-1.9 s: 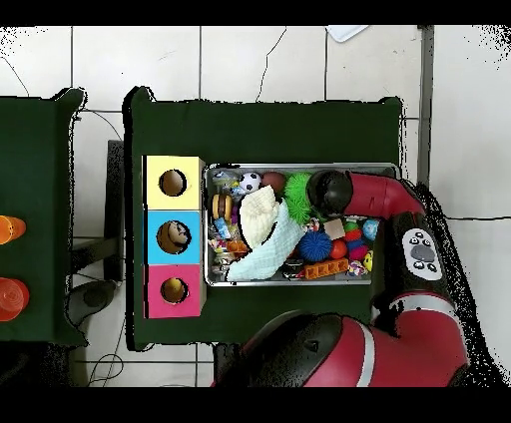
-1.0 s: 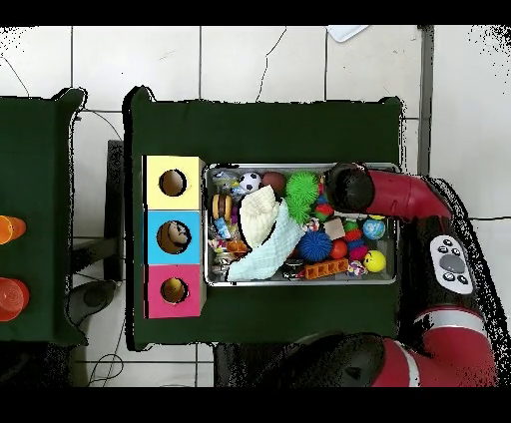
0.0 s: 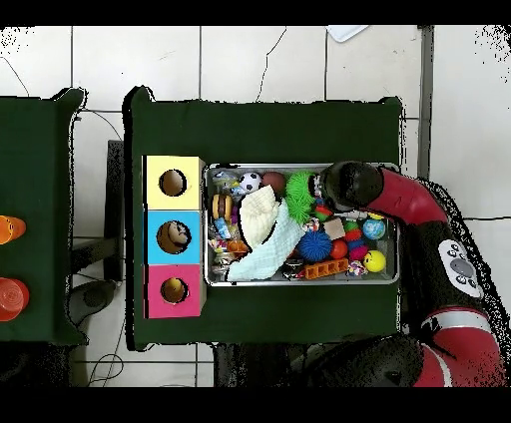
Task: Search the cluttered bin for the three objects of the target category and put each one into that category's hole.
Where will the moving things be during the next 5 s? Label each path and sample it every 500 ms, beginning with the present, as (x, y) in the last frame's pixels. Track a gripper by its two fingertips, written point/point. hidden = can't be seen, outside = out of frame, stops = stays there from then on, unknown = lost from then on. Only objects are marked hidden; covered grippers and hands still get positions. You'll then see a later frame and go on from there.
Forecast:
robot gripper: (315, 189)/(338, 196) (309, 189)/(332, 194) (314, 183)/(336, 187) (315, 182)/(338, 186) (310, 191)/(333, 195) (310, 189)/(332, 193) (316, 187)/(339, 190) (323, 192)/(346, 196) (316, 200)/(338, 204) (313, 199)/(335, 202) (314, 201)/(326, 204)

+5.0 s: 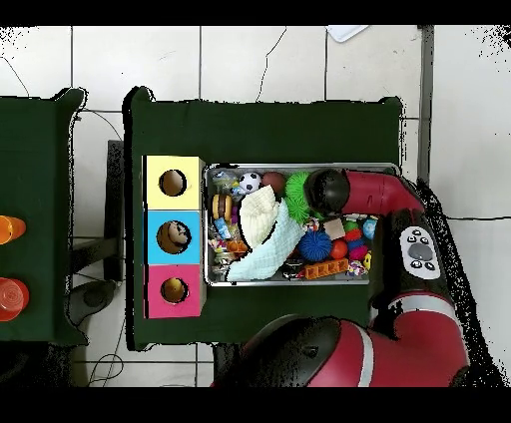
striped spiky caterpillar toy: (322, 201) (312, 215) (297, 243) (297, 253) stops
robot gripper: (315, 200)/(327, 202) (307, 215)/(319, 218) (292, 233)/(309, 238) (295, 219)/(318, 224) (307, 189)/(330, 192) (314, 179)/(338, 182) (319, 186)/(342, 188) (319, 190)/(342, 192) (320, 188)/(336, 190) (322, 190)/(332, 192) (319, 203)/(329, 205)

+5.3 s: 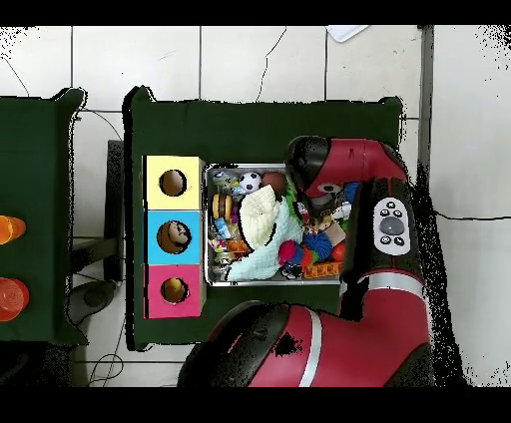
small brown plush doll: (323, 221) (297, 214) (252, 203) hidden hidden hidden hidden hidden hidden hidden hidden
robot gripper: (315, 219)/(324, 221) (288, 215)/(297, 217) (243, 204)/(252, 205) (193, 219)/(203, 220) (176, 249)/(185, 251) (171, 268)/(180, 270) (165, 273)/(175, 274) (165, 270)/(175, 271) (165, 268)/(175, 269) (161, 276)/(171, 278) (165, 281)/(174, 282)

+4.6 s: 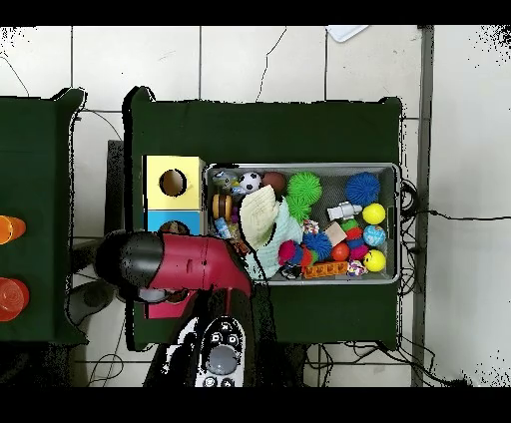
robot gripper: (161, 279)/(170, 280) (166, 281)/(175, 283) (168, 282)/(182, 284) (161, 275)/(184, 278) (156, 264)/(181, 267) (161, 235)/(188, 238) (193, 191)/(217, 199) (209, 185)/(230, 195) (199, 205)/(220, 214) (180, 223)/(201, 230) (165, 233)/(188, 239)

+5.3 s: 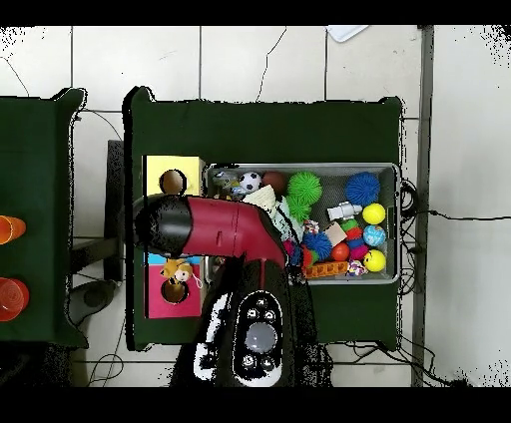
small brown plush doll: (177, 270) (177, 270) (177, 270) (177, 270) (178, 276) (178, 281) (177, 286) (175, 290) stops
robot gripper: (165, 236)/(188, 241) (175, 250)/(191, 253) (172, 258)/(182, 259) (170, 263)/(178, 264) (172, 273)/(180, 275) (173, 278)/(181, 279) (171, 283)/(179, 285) (169, 288)/(177, 290) (166, 288)/(174, 290) (165, 281)/(173, 283) (164, 273)/(172, 275)

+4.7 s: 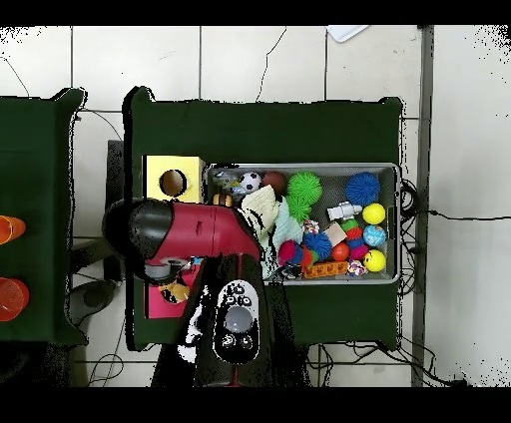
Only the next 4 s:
robot gripper: (164, 277)/(172, 279) (164, 270)/(172, 272) (166, 269)/(174, 271) (170, 277)/(178, 279) (171, 280)/(179, 282) (169, 285)/(177, 287) (165, 285)/(173, 287) (168, 291)/(176, 293) (170, 288)/(178, 290)

